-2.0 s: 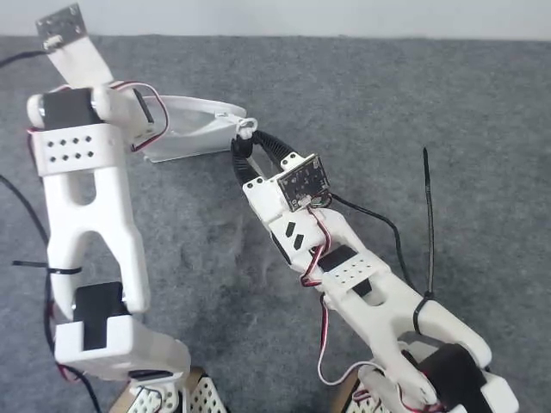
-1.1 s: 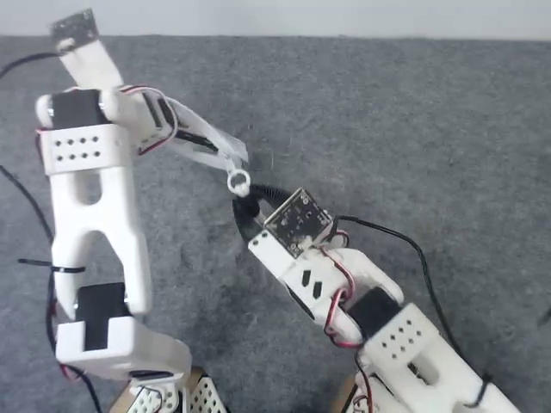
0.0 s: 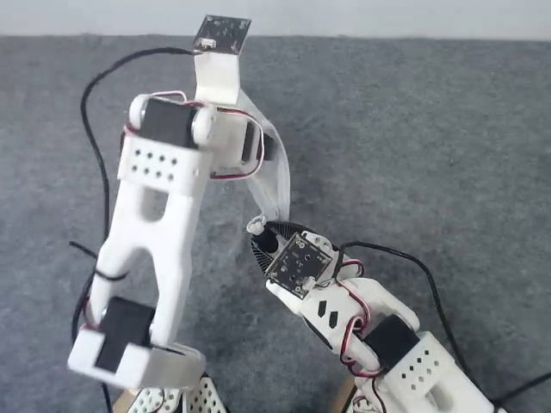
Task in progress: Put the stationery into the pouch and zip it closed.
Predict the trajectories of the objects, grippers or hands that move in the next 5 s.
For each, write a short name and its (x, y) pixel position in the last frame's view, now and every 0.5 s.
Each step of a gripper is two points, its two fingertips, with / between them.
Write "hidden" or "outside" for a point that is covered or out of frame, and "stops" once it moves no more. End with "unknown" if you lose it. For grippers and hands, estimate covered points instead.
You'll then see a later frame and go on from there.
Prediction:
translucent zipper pouch: (258, 150) (257, 151) (257, 152) (258, 148) (298, 162) (321, 158) (324, 162) (324, 174) (322, 191) (319, 189) (312, 181)
blue pen: hidden (253, 188) (253, 188) (252, 174) (288, 169) (313, 166) (316, 168) (318, 179) (316, 197) (314, 195) (308, 186)
green and white glue stick: hidden hidden hidden hidden (271, 145) (284, 154) (287, 158) (286, 170) (283, 184) (280, 190) hidden
pastel cream pen: hidden hidden (251, 138) (256, 125) (295, 153) (315, 157) (318, 158) (320, 170) (319, 185) (316, 185) (313, 178)
left gripper: (238, 138)/(275, 152) (237, 144)/(283, 166) (226, 149)/(279, 173) (164, 139)/(217, 143) (162, 139)/(215, 147) (221, 175)/(270, 203) (254, 191)/(299, 229) (265, 190)/(303, 225) (271, 192)/(307, 236) (289, 204)/(298, 224) (284, 199)/(294, 213)
right gripper: (253, 233)/(265, 223) (254, 235)/(266, 225) (254, 234)/(268, 224) (257, 214)/(273, 205) (265, 190)/(282, 182) (300, 193)/(319, 184) (303, 199)/(323, 191) (302, 213)/(322, 203) (293, 236)/(312, 225) (288, 243)/(307, 231) (309, 201)/(330, 194)

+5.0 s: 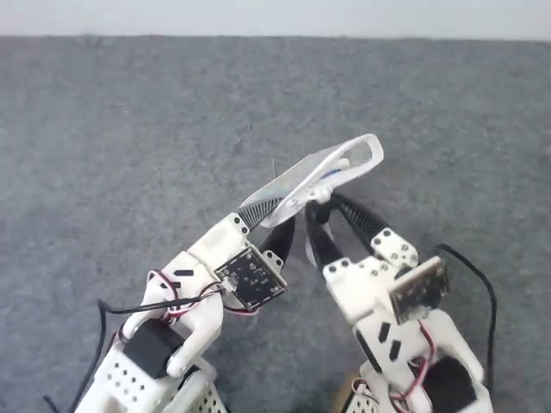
translucent zipper pouch: (312, 181) (310, 177) (309, 174) (307, 174) (307, 174) (307, 174) (307, 174) (307, 173) (307, 173) (299, 165) (298, 165)
blue pen: (308, 186) hidden hidden hidden hidden hidden hidden hidden hidden (300, 175) hidden
pastel cream pen: (313, 178) (310, 176) (308, 175) (306, 176) (306, 176) (306, 176) (306, 176) (306, 176) (306, 175) (293, 168) hidden
left gripper: (284, 199)/(294, 213) (282, 194)/(293, 208) (280, 191)/(290, 205) stops
right gripper: (309, 201)/(330, 194) (315, 183)/(334, 176) (341, 162)/(357, 157) (370, 154)/(379, 151) (352, 169)/(368, 161) (308, 211)/(336, 194) (300, 201)/(318, 189) (302, 192)/(313, 188) (319, 178)/(329, 172) (334, 157)/(346, 151) (346, 139)/(358, 133)

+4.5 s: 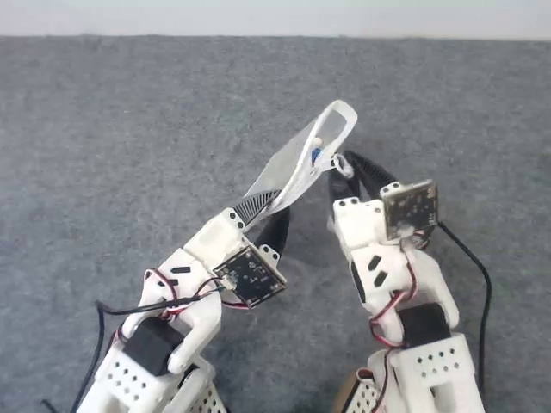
translucent zipper pouch: (299, 165) (298, 165) (298, 165) (298, 165) (299, 165) (298, 164) (294, 161) (297, 169) (294, 172) (291, 174) (270, 172)
left gripper: (282, 190)/(289, 203) (281, 190)/(289, 203) (280, 189)/(289, 202) (280, 189)/(288, 202) (280, 189)/(289, 202) (281, 188)/(289, 201) (280, 187)/(288, 200) (278, 192)/(291, 206) (265, 185)/(299, 202) (252, 179)/(308, 199) (207, 177)/(273, 188)
right gripper: (334, 157)/(346, 151) (346, 139)/(358, 133) (358, 120)/(371, 115) (365, 102)/(378, 99) (368, 89)/(379, 87) (367, 83)/(378, 83) (362, 76)/(372, 77) (366, 119)/(379, 118) (362, 126)/(387, 121) (358, 132)/(395, 125) (355, 155)/(396, 145)

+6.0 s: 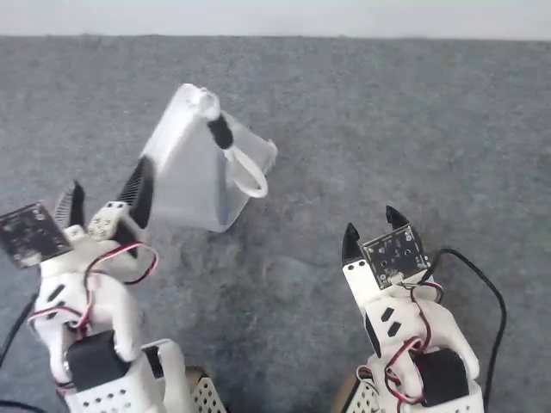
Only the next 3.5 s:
translucent zipper pouch: (203, 163) (174, 177) (146, 190) (128, 198) stops
blue pen: (221, 185) (189, 193) (156, 200) (137, 205) stops
left gripper: (76, 180)/(146, 156) (74, 194)/(142, 168) (72, 208)/(138, 180) (90, 216)/(152, 192) (111, 227)/(168, 212) (129, 241)/(180, 235) (139, 254)/(185, 252) (142, 258)/(187, 256)
right gripper: (350, 223)/(388, 206) (357, 225)/(384, 214) (363, 226)/(380, 222) (372, 235)/(381, 235) (370, 261)/(379, 260) (368, 279)/(378, 278) (368, 284)/(378, 283) (368, 284)/(378, 283)

